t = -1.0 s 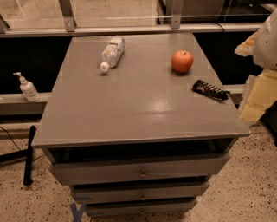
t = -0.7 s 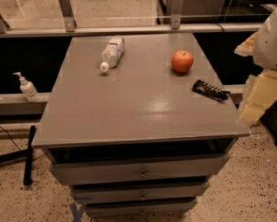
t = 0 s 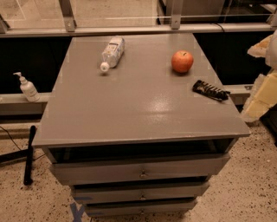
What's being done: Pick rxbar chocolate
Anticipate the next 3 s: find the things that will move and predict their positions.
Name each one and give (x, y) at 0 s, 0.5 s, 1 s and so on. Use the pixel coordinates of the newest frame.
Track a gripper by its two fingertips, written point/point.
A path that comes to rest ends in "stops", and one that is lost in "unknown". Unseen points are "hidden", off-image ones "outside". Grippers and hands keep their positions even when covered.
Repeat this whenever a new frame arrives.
robot gripper: (245, 118)/(249, 52) (241, 110)/(255, 57) (232, 103)/(252, 62) (221, 106)/(240, 68) (215, 104)/(228, 77) (212, 98)/(219, 84) (213, 91)/(215, 86)

